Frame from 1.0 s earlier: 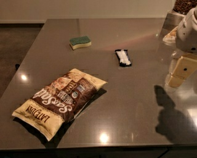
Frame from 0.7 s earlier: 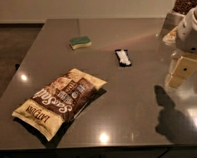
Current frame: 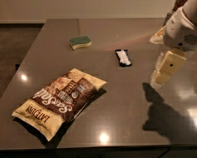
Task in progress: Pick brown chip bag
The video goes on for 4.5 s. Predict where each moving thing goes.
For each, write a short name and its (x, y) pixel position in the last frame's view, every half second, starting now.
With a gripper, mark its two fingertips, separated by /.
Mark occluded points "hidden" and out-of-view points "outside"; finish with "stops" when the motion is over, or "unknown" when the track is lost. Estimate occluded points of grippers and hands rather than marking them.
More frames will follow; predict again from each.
brown chip bag: (60, 101) (60, 101) (60, 101) (60, 101) (60, 101) (60, 101) (59, 99) (62, 97) (68, 94) (64, 79)
robot gripper: (155, 87)/(151, 41) (131, 89)/(128, 44) (105, 98)/(104, 50) (89, 104)/(87, 59) (80, 106)/(79, 64) (80, 108)/(78, 71) (80, 104)/(79, 90) (81, 91)/(79, 87) (82, 77)/(80, 75) (82, 61)/(80, 59)

